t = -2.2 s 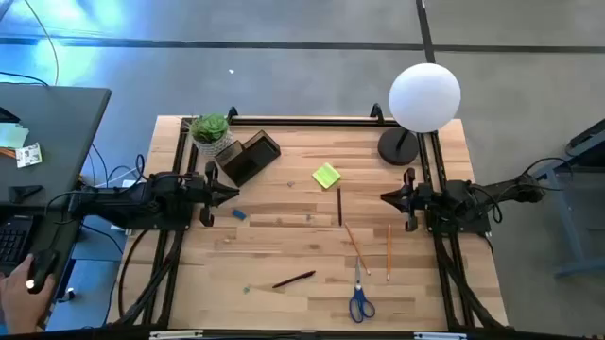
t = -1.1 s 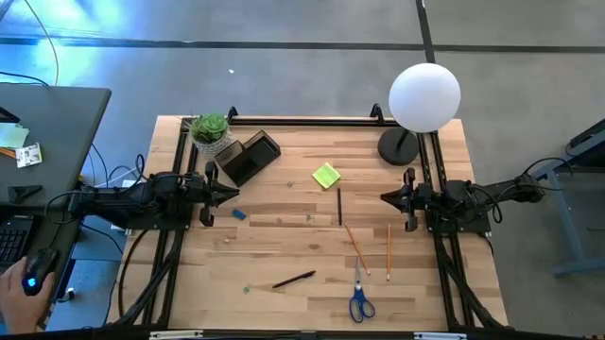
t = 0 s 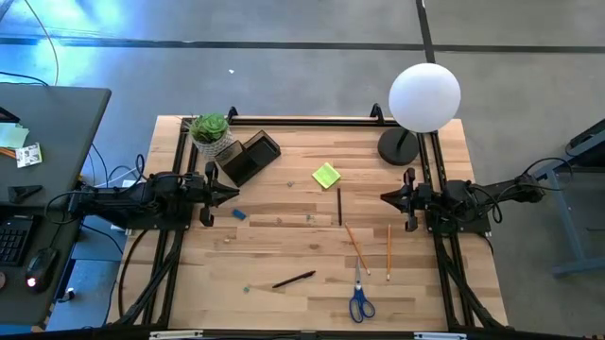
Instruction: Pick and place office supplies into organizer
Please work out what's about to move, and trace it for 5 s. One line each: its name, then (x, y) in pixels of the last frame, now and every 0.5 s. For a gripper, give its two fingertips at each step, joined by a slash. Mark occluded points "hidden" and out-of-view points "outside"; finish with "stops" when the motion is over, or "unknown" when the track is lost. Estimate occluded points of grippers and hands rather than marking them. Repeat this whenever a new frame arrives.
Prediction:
robot's left gripper: (239, 192)/(239, 193) (239, 192)/(239, 193) (239, 192)/(239, 194) (237, 195)/(236, 196) (237, 194)/(236, 196) (229, 183)/(229, 185) (252, 186)/(251, 192) (260, 185)/(258, 198) (260, 188)/(258, 197) stops
robot's right gripper: (380, 197)/(380, 196) (380, 197)/(380, 196) (380, 196)/(380, 195) (381, 190)/(381, 189) (377, 188)/(377, 183) (361, 189)/(362, 182) (341, 195)/(342, 188) (328, 203)/(330, 195) (320, 208)/(323, 197) (310, 209)/(313, 198) (305, 217)/(306, 207)

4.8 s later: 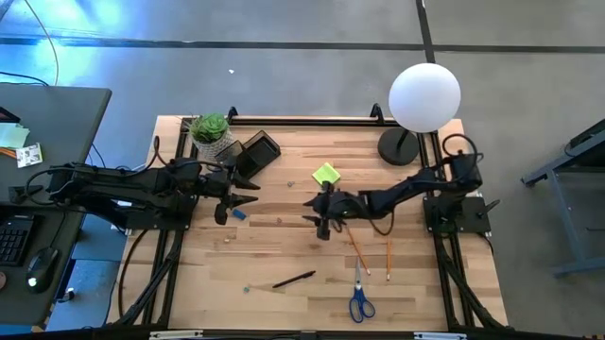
robot's right gripper: (301, 216)/(303, 205) (307, 218)/(308, 207) (306, 219)/(307, 209) (308, 220)/(309, 210) (308, 220)/(309, 210) (307, 220)/(308, 210) (307, 219)/(308, 211) (305, 220)/(306, 213) (308, 221)/(309, 214) stops

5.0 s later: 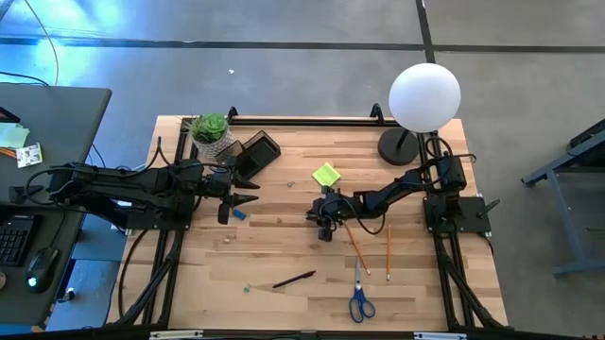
small blue-gray push pin: (308, 218) (297, 213) (263, 190) hidden hidden hidden (244, 171) (244, 171) hidden hidden hidden
robot's left gripper: (260, 189)/(259, 197) (259, 187)/(258, 196) (238, 181)/(237, 190) (233, 181)/(231, 191) (233, 182)/(231, 192) (234, 183)/(232, 193) (235, 187)/(233, 196) (240, 185)/(239, 194) (258, 187)/(258, 196) (268, 192)/(270, 199) (274, 195)/(278, 202)
robot's right gripper: (309, 220)/(310, 217) (294, 212)/(294, 209) (260, 190)/(260, 186) (238, 175)/(239, 171) (239, 165)/(241, 159) (251, 176)/(252, 169) (269, 198)/(270, 191) (294, 196)/(296, 189) (321, 196)/(325, 189) (331, 194)/(335, 187) (331, 197)/(335, 190)

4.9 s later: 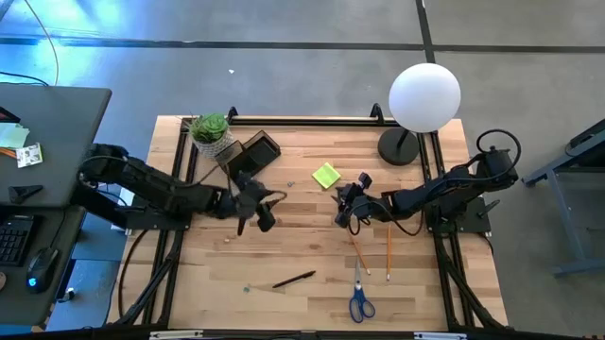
robot's left gripper: (275, 194)/(279, 201) (274, 203)/(278, 209) (280, 209)/(285, 215) (280, 213)/(284, 219) (279, 215)/(283, 221) (278, 213)/(282, 220) (281, 214)/(285, 220) (282, 217)/(283, 218) (277, 216)/(278, 219) (269, 210)/(269, 210) (252, 229)/(253, 233)

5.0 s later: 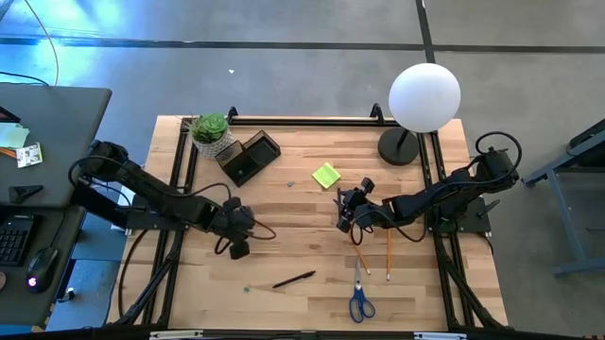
robot's left gripper: (252, 229)/(253, 233) (243, 226)/(246, 238) (245, 233)/(246, 241) (244, 232)/(246, 240) (243, 231)/(245, 239) (243, 234)/(244, 236) (243, 233)/(244, 237) (243, 219)/(243, 219) (259, 237)/(259, 238) (265, 253)/(265, 264) (270, 255)/(270, 264)

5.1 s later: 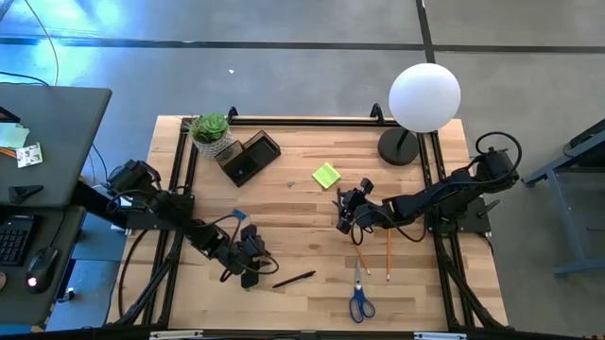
robot's left gripper: (270, 256)/(270, 264) (266, 259)/(266, 266) (265, 255)/(266, 262) (266, 254)/(266, 261) (265, 252)/(266, 259) (265, 251)/(266, 258) (261, 236)/(262, 244) (258, 244)/(258, 251) (243, 230)/(245, 236) (224, 218)/(227, 224) (226, 236)/(228, 242)
robot's right gripper: (332, 201)/(336, 194) (332, 201)/(336, 194) (332, 201)/(336, 194) (332, 201)/(336, 194) (332, 201)/(336, 194) (332, 201)/(336, 194) (332, 201)/(336, 194) (330, 202)/(334, 195) (317, 199)/(319, 191) (312, 197)/(314, 189) (315, 209)/(317, 200)

